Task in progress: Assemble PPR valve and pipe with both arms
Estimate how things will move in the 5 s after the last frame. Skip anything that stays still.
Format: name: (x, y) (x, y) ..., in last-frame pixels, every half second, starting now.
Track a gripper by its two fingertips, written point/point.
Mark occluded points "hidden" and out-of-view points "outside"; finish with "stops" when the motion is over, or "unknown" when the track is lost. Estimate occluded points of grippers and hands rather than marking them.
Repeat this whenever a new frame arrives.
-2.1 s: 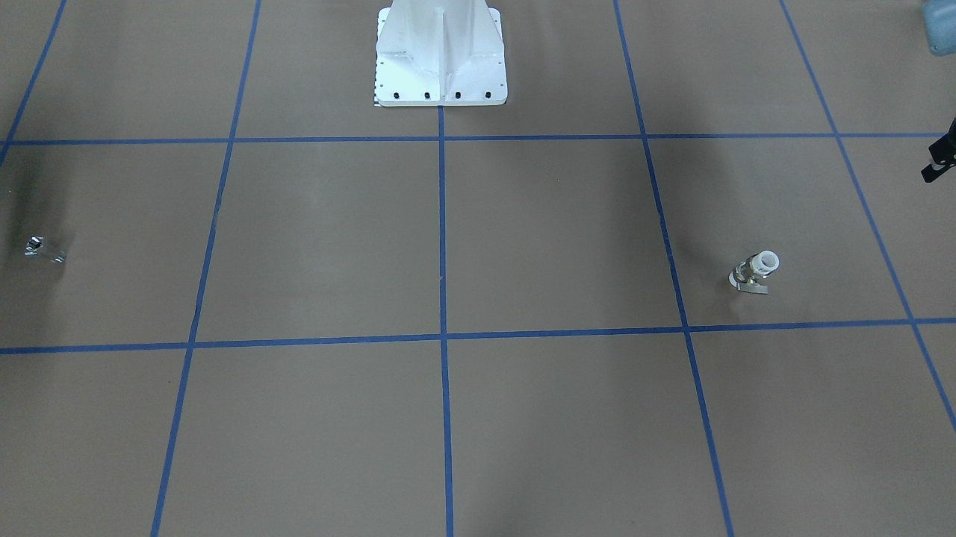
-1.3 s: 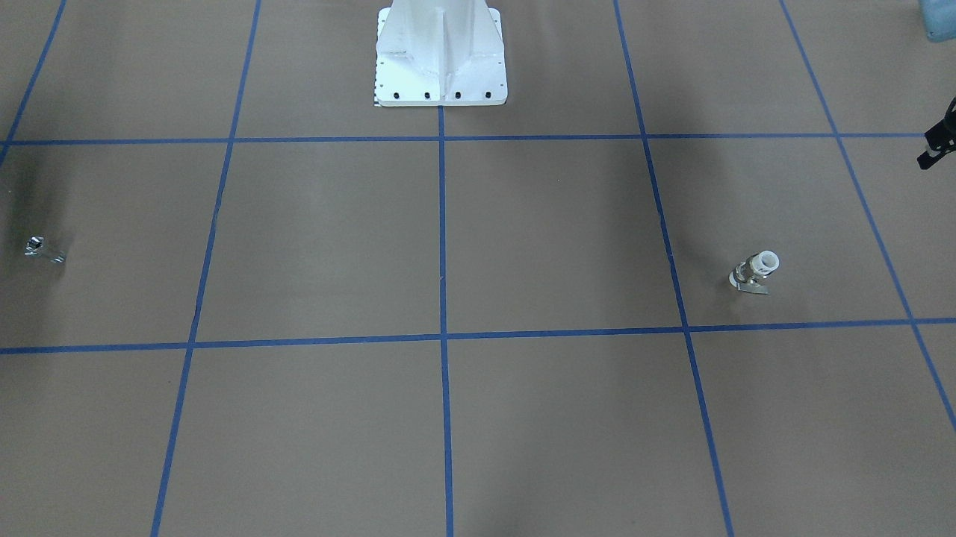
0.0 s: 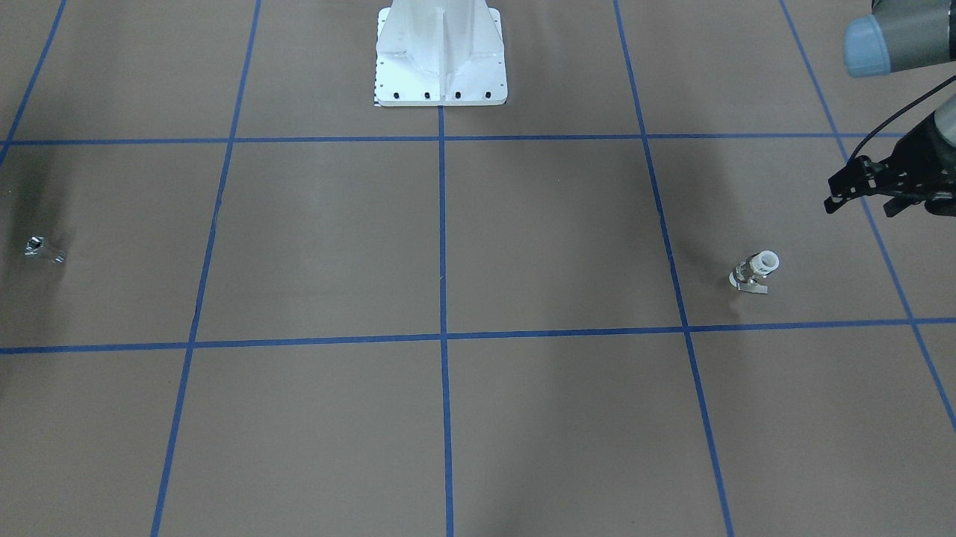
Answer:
white PPR valve with handle: (754, 273) (754, 273) (754, 273) (750, 271) (745, 268) (717, 268) (613, 277) (536, 283) hidden hidden hidden
robot's left gripper: (889, 212)/(832, 208) (824, 244)/(767, 240) (808, 258)/(753, 254) (796, 270)/(746, 266) (773, 266)/(753, 264) (755, 253)/(734, 252) (648, 256)/(626, 257) (522, 279)/(500, 280) (458, 292)/(435, 293) stops

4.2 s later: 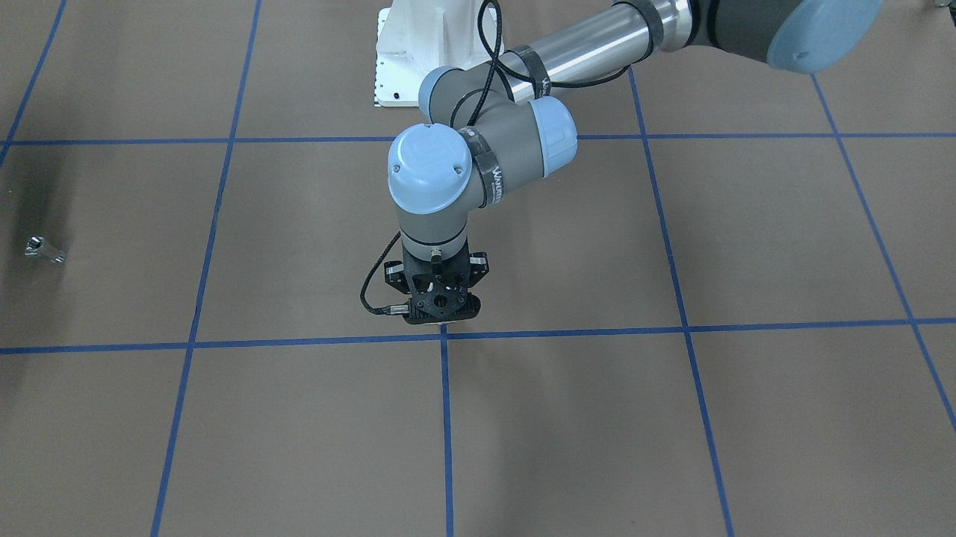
robot's left gripper: (452, 291)/(430, 293) (451, 292)/(429, 294) (454, 292)/(432, 295) (455, 291)/(432, 293) (469, 282)/(413, 287) (552, 233)/(495, 232) (695, 204)/(637, 198) (733, 196)/(676, 189) stops
robot's right gripper: outside outside outside outside outside outside (49, 233)/outside (61, 229)/(8, 235) (65, 242)/(12, 248) (64, 246)/(15, 251) (58, 247)/(34, 250)

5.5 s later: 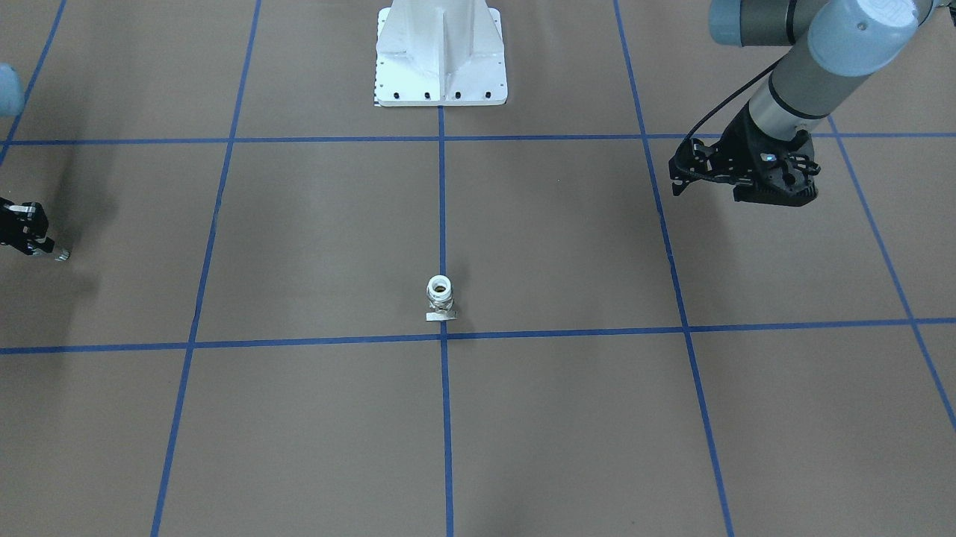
small chrome pipe fitting: (49, 249) (61, 252) (162, 284) (274, 298) (385, 287) (439, 281) stops
robot's left gripper: (734, 196)/(678, 190) (735, 197)/(679, 191) (764, 196)/(707, 187) (813, 200)/(754, 189) stops
robot's right gripper: (56, 245)/(40, 247) (66, 246)/(50, 249) (130, 291)/(113, 292) (313, 295)/(296, 291) (416, 289)/(399, 284) (445, 275)/(428, 271) stops

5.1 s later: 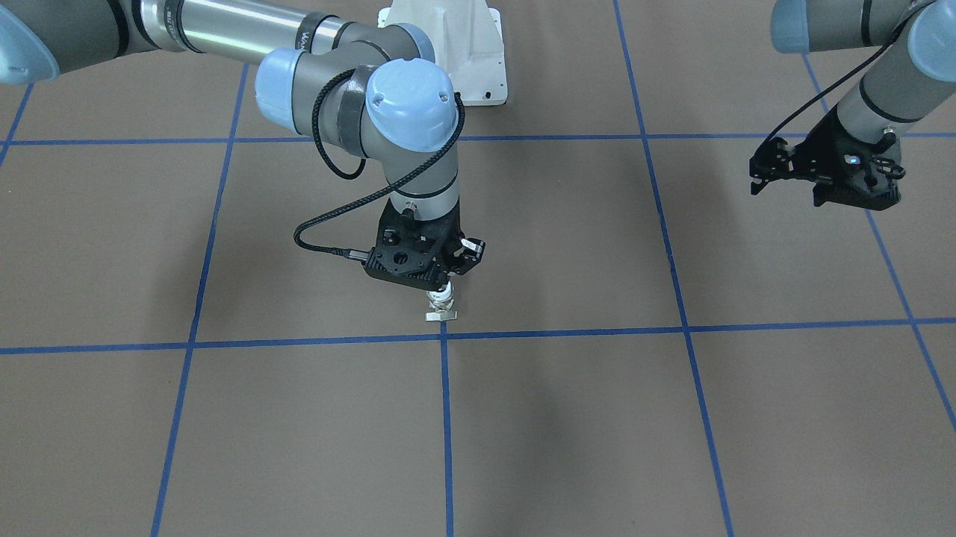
robot's left gripper: (815, 201)/(757, 190) (815, 201)/(757, 189) (815, 201)/(756, 189) (815, 200)/(756, 189) (816, 200)/(757, 188) (816, 200)/(757, 188) (816, 199)/(757, 188) (817, 198)/(758, 187) (851, 193)/(791, 181) (914, 192)/(852, 177) outside/(903, 175)
robot's right gripper: (444, 278)/(427, 274) (444, 280)/(427, 276) (442, 283)/(425, 279) (445, 285)/(428, 281) (446, 288)/(429, 284) (456, 293)/(413, 283) (463, 291)/(406, 279) (377, 271)/(318, 262) (197, 263)/(135, 262) (25, 247)/outside outside

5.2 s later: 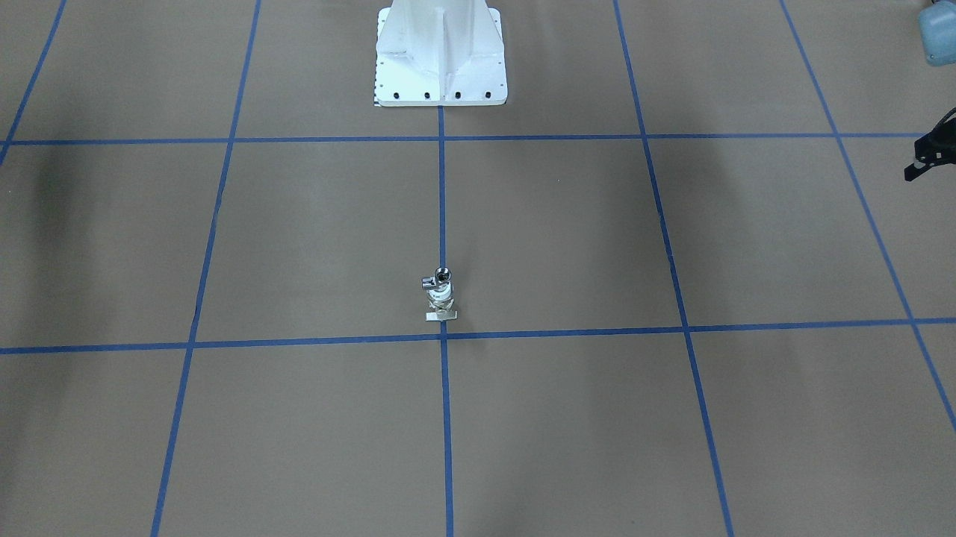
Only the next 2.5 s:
robot's left gripper: outside/(912, 176) outside/(922, 177) outside/(922, 176) outside/(935, 186) outside outside

